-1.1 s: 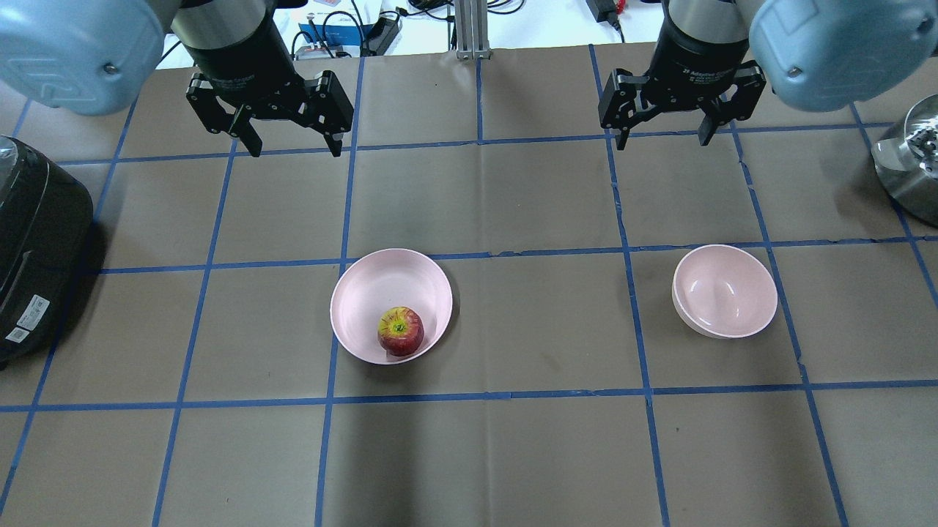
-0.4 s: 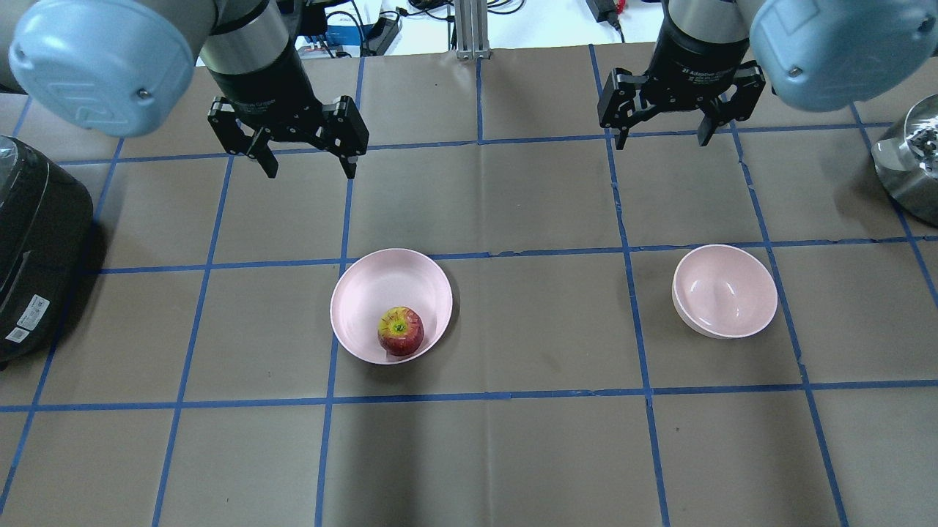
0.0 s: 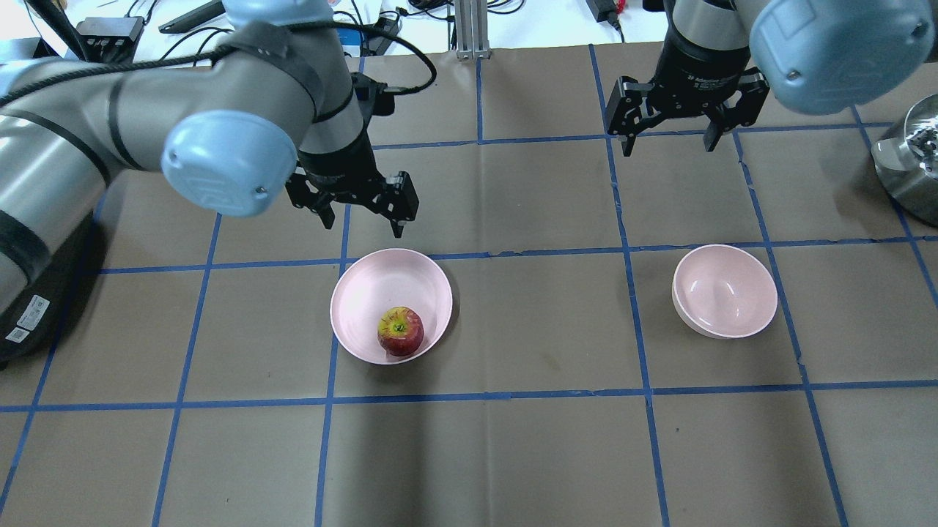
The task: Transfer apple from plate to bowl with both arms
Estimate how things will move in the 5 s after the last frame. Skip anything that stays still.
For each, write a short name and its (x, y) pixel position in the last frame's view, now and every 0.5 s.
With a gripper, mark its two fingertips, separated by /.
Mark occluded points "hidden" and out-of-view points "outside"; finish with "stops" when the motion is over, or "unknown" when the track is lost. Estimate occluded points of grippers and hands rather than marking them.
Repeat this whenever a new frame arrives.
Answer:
red-yellow apple: (400, 331) (400, 331) (399, 325) (397, 318) (396, 312) (400, 289) (405, 262) (435, 241) (522, 241) (573, 276) (592, 304)
pink bowl: (724, 291) (724, 291) (719, 287) (714, 282) (709, 278) (670, 280) (622, 285) (588, 288) stops
robot's left gripper: (334, 226)/(397, 234) (376, 292)/(428, 306) (386, 315)/(435, 335) (384, 318)/(423, 345) (386, 305)/(417, 328) (365, 254)/(404, 271) (358, 244)/(407, 242) (403, 248)/(450, 233) (502, 248)/(542, 227) (554, 286)/(593, 268) (567, 309)/(608, 293)
robot's right gripper: (631, 151)/(706, 147) (711, 198)/(780, 192) (749, 257)/(808, 250) (764, 285)/(794, 282) (757, 282)/(761, 282) (691, 268)/(694, 268) (638, 286)/(641, 286) (623, 276)/(648, 280) (653, 181)/(720, 186) (764, 129)/(845, 127) (771, 153)/(851, 151)

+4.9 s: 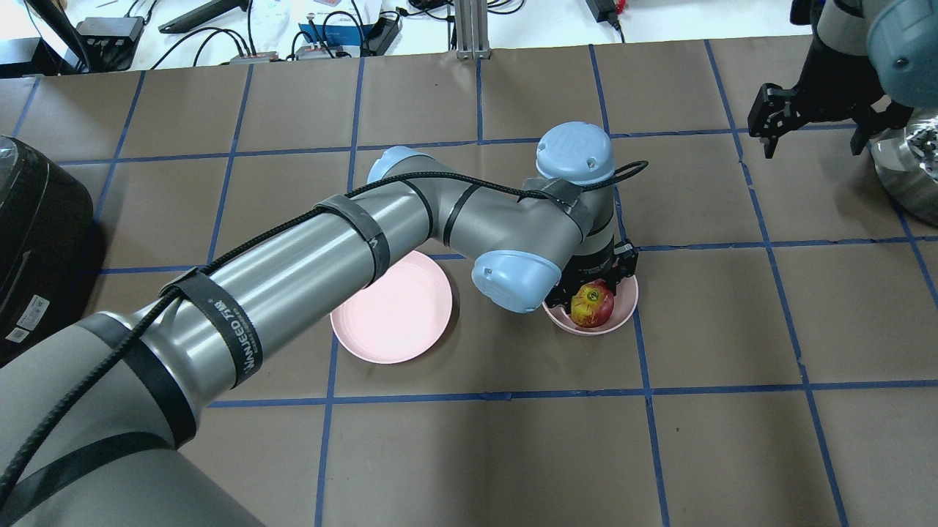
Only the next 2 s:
robot's left gripper: (568, 307)/(607, 291) (555, 289)/(611, 268) (461, 250)/(527, 233) (292, 225)/(370, 223) (209, 196)/(287, 200)
robot's right gripper: (771, 151)/(851, 148) (770, 154)/(850, 152) (749, 147)/(827, 149) (677, 142)/(751, 145) (647, 145)/(721, 148)

